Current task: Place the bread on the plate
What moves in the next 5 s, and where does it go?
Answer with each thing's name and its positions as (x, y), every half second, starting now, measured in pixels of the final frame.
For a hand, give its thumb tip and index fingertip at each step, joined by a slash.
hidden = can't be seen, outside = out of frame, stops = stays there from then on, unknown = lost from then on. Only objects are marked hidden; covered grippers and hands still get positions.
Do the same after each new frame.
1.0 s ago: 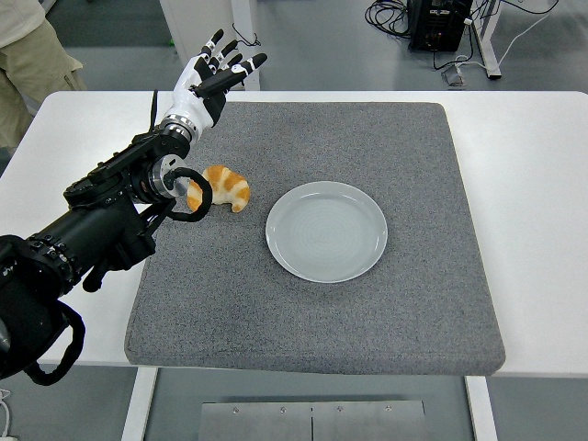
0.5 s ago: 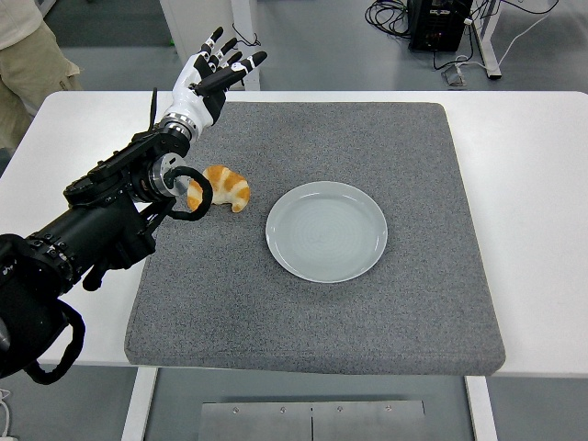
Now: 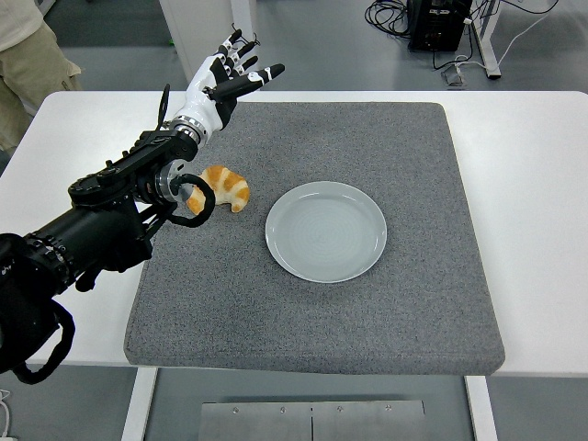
croissant bread: (219, 188) (219, 188) (219, 188) (219, 188) (219, 188) (219, 188) (219, 188) (226, 183) (230, 137) (228, 59) (257, 19)
white and black robot hand: (283, 67)/(240, 31) (286, 79)/(255, 11) (261, 142)/(267, 51) (234, 189)/(258, 107) (227, 209)/(253, 132) (223, 214)/(248, 139) (228, 208)/(247, 135) (235, 198)/(252, 158) (241, 152)/(256, 123) (240, 77)/(259, 44) (270, 38)/(290, 6)

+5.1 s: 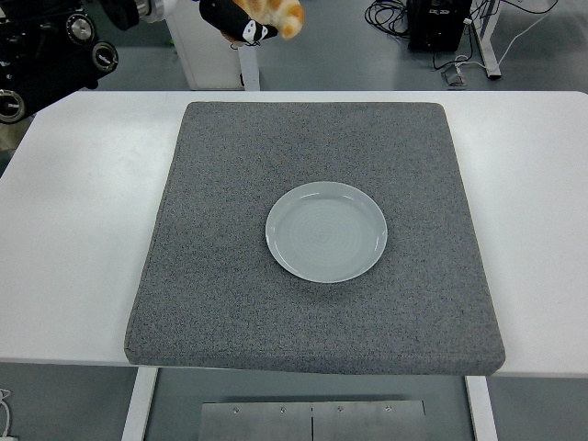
croissant bread: (263, 13) (385, 85) (378, 151) (366, 195) (356, 226) (342, 216) (333, 217) (333, 222) (330, 217) stops
white and black robot hand: (276, 32)/(297, 1) (394, 107)/(425, 76) (385, 170)/(415, 146) (373, 211)/(400, 190) (363, 241)/(388, 221) (349, 231)/(375, 211) (340, 231)/(366, 212) (337, 238)/(370, 208) (327, 236)/(383, 170) (339, 157)/(371, 66) (334, 73)/(319, 6)

